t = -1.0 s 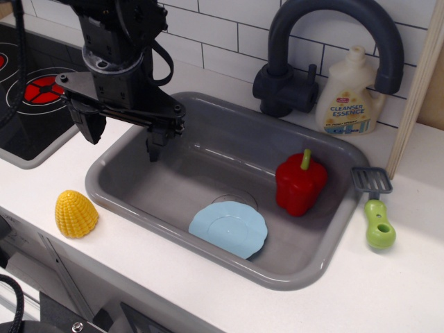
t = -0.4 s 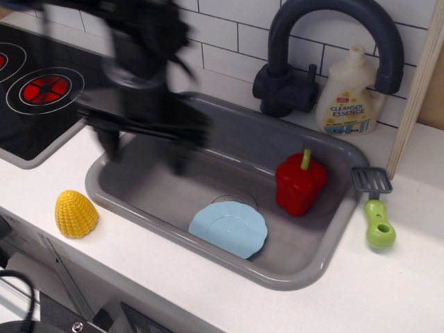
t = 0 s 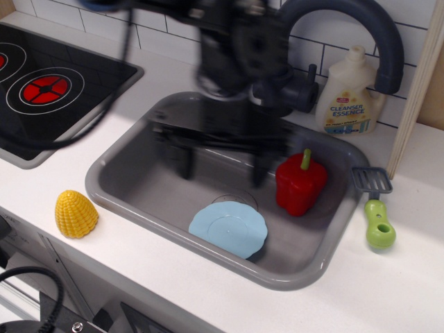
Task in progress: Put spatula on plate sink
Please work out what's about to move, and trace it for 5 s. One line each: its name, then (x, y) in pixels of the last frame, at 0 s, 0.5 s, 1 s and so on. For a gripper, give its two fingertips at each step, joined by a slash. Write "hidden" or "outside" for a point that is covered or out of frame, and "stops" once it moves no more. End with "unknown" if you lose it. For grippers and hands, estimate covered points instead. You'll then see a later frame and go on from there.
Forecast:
spatula with green handle: (375, 207) (375, 207) (375, 207) (375, 207) (388, 209) (351, 197) (314, 186) (271, 196) (228, 206) (228, 213) (228, 219)
black gripper: (185, 178)/(257, 187) (260, 195)/(332, 198) (336, 211)/(407, 210) (344, 227)/(411, 224) (370, 234)/(411, 230) (332, 221)/(371, 219) (294, 207)/(332, 208) (253, 218)/(287, 216) (211, 229)/(242, 224) (205, 235)/(247, 227) (200, 241)/(253, 230)

